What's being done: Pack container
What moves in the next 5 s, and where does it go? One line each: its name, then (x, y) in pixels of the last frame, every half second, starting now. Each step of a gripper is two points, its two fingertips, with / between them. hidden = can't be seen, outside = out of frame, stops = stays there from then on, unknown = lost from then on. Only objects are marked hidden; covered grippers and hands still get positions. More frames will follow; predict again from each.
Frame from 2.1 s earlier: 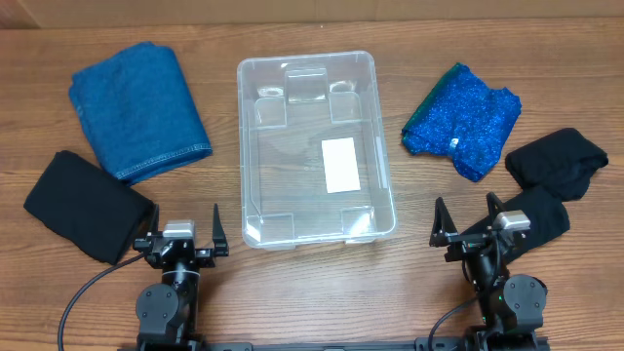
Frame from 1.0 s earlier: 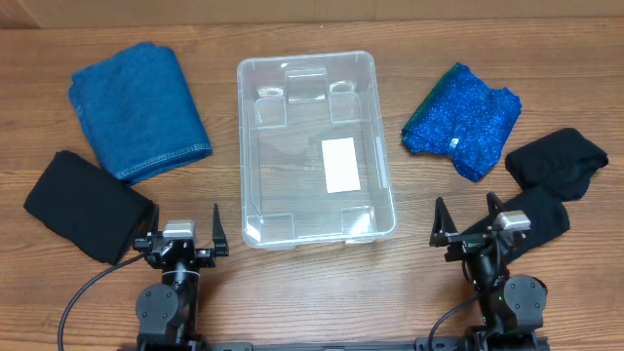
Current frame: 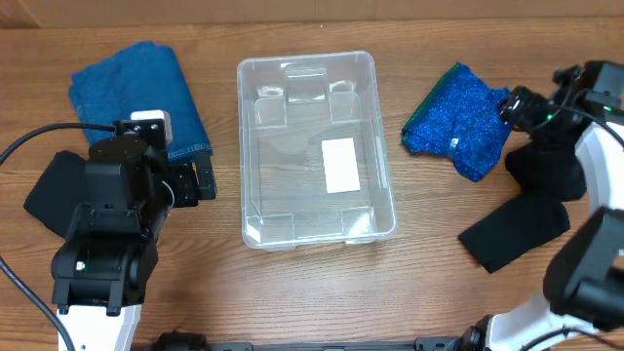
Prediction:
sparkly blue cloth: (461, 122) (461, 122) (449, 113) (354, 101) (294, 138) (301, 140) (307, 142) stops
small black cloth: (556, 163) (556, 163) (556, 163) (556, 163) (555, 163) (554, 163) (549, 152) (527, 97) (473, 66) (332, 117) (343, 119)
robot's left gripper: (144, 158)/(204, 151) (144, 158)/(205, 152) (145, 160)/(205, 153) (145, 160)/(205, 154) (148, 161)/(207, 155) (148, 160)/(207, 154) (148, 159)/(207, 153) (148, 159)/(207, 153) (148, 159)/(207, 153) (148, 160)/(207, 154) (117, 189)/(171, 167)
robot's right gripper: (500, 108)/(538, 129) (478, 132)/(495, 141) (478, 106)/(479, 107) (336, 94)/(337, 93) (306, 119)/(342, 94) (561, 69)/(610, 101) (575, 156)/(602, 194) (540, 156)/(542, 158) (438, 58)/(440, 58) (341, 117)/(356, 106) (472, 55)/(532, 60)

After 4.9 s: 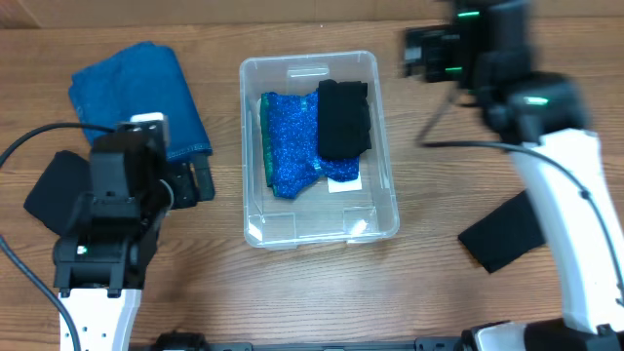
large black cloth: (89, 206) (96, 203) (103, 199) (135, 195) (269, 186) (318, 191) stops
narrow black cloth: (514, 228) (514, 228) (514, 228) (514, 228) (514, 228) (514, 228) (514, 228) (514, 228) (490, 200) (327, 171) (326, 199)
robot's left gripper: (146, 165)/(205, 157) (30, 280)/(39, 226) (85, 238)/(100, 199) (93, 174)/(94, 172) (317, 156)/(318, 159) (301, 183)/(306, 206) (200, 105)/(256, 110) (116, 118)/(163, 94) (118, 125)/(165, 101) (117, 130)/(164, 105) (117, 130)/(164, 105)
robot's right gripper: (400, 40)/(460, 29) (504, 67)/(557, 84) (503, 69)/(556, 86) (503, 70)/(555, 88) (503, 71)/(556, 89) (503, 73)/(555, 90) (584, 122)/(619, 167) (534, 213)/(545, 256) (509, 187)/(510, 188) (352, 160)/(353, 158) (329, 209)/(329, 208)

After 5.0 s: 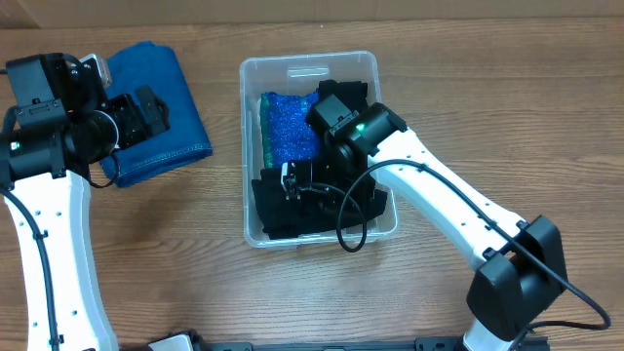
folded blue jeans: (139, 113) (139, 113) (139, 113) (139, 113) (139, 113) (140, 113) (152, 112) (163, 110) (207, 93) (334, 139) (316, 147)
robot's left gripper: (117, 130)/(164, 105) (117, 131)/(165, 106) (117, 131)/(165, 106) (118, 134)/(166, 110) (92, 136)/(137, 106) (68, 133)/(101, 100) (103, 132)/(124, 103) (126, 121)/(128, 117) (235, 44)/(241, 43) (332, 123)/(337, 122) (217, 89)/(273, 89)
robot's right gripper: (329, 209)/(329, 208) (317, 193)/(346, 152) (294, 194)/(294, 194) (299, 178)/(300, 178) (499, 90)/(546, 111) (479, 105)/(526, 123) (478, 109)/(525, 125) stops

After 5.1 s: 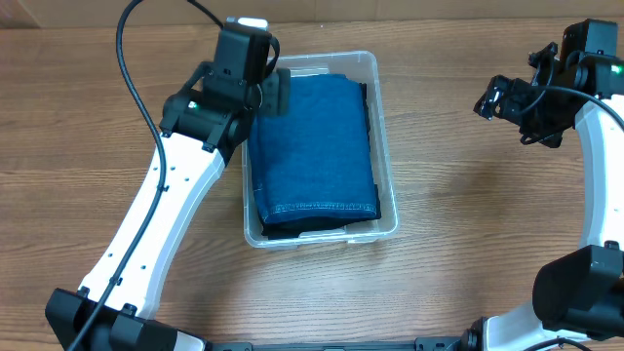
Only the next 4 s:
robot's left gripper: (229, 76)/(276, 79) (288, 134)/(290, 135) (113, 87)/(169, 65) (117, 171)/(182, 157) (120, 263)/(183, 249) (120, 263)/(183, 249) (120, 263)/(183, 249) (118, 263)/(181, 248) (148, 208)/(200, 199)
robot's right gripper: (477, 112)/(524, 128) (478, 111)/(524, 128) (416, 64)/(467, 59) (444, 111)/(502, 112) (450, 206)/(504, 208) (453, 196)/(507, 195) stops

